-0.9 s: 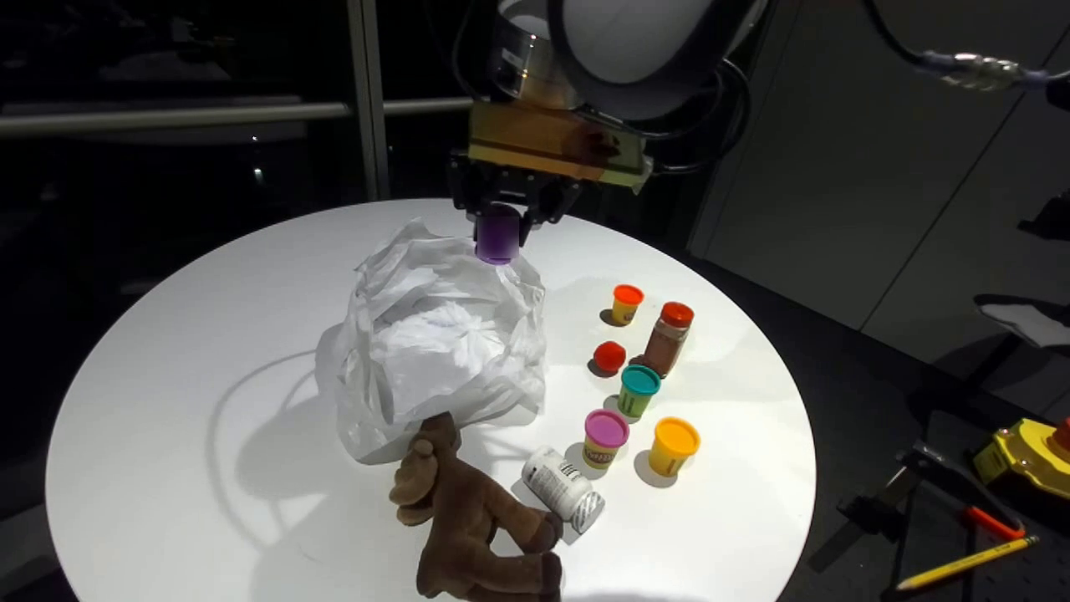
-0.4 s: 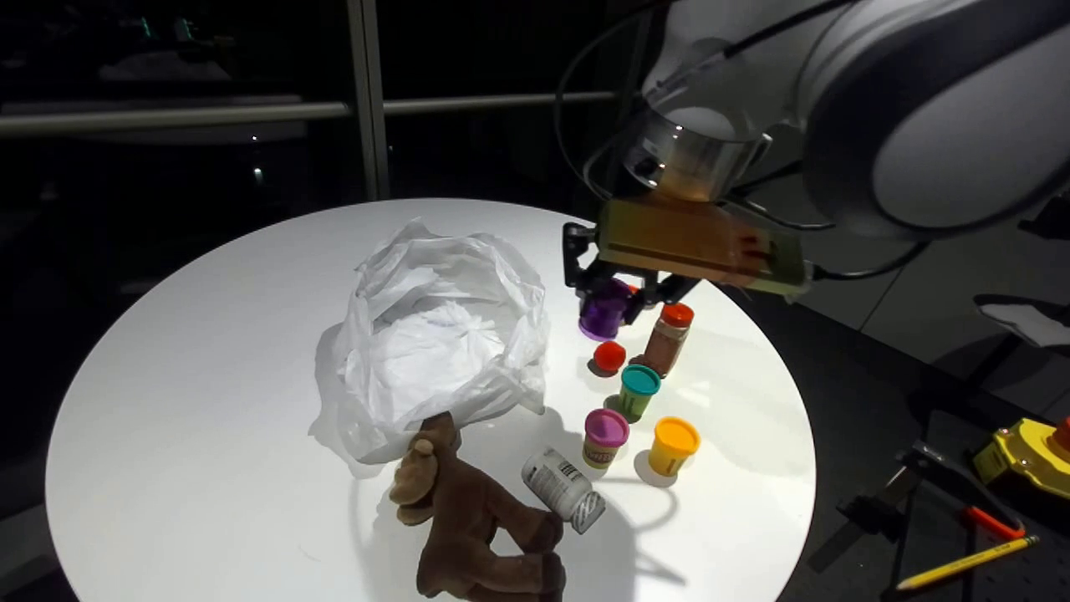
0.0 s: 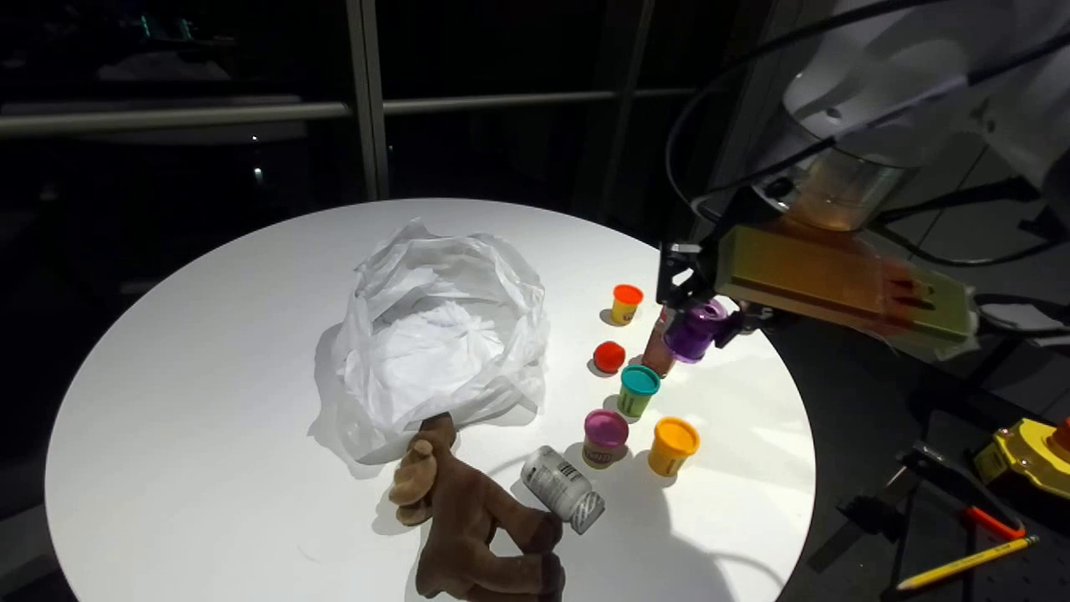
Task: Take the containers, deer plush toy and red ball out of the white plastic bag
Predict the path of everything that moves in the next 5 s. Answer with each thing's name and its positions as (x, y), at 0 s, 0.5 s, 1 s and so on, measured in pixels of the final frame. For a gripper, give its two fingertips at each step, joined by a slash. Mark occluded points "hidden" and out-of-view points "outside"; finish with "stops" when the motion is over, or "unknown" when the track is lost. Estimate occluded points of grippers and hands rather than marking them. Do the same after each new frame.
purple container: (694, 329) (720, 337) (739, 343) (756, 356) (759, 337) (738, 332) (724, 349) (712, 363) stops
gripper: (712, 339)/(668, 328) (739, 347)/(698, 331) (754, 360)/(718, 345) (773, 373)/(738, 358) (777, 350)/(743, 336) (754, 348)/(721, 337) (742, 373)/(710, 367) (738, 375)/(692, 367) (777, 358)/(712, 342) (773, 289)/(706, 276) (783, 236)/(709, 224)

